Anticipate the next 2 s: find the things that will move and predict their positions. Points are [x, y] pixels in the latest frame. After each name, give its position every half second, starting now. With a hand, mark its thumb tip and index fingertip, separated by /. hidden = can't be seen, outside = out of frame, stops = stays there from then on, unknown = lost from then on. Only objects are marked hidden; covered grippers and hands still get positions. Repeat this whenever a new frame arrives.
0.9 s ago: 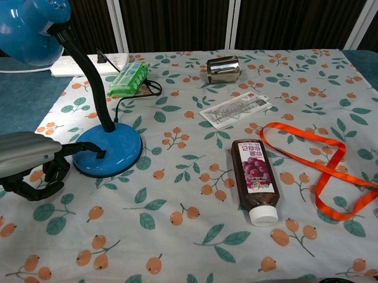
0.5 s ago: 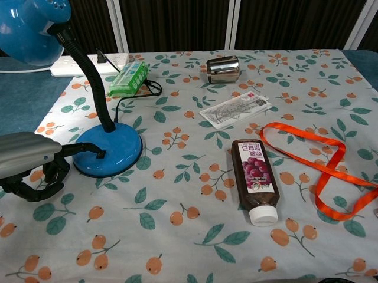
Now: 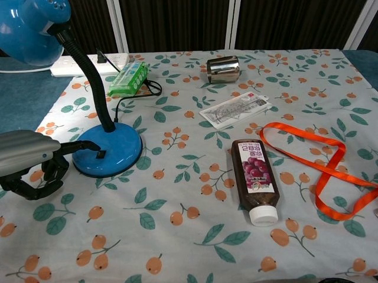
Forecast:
robot hand: [61, 182]/[100, 149] [64, 185]/[102, 154] [66, 185]/[104, 155] [60, 170]/[97, 130] outside

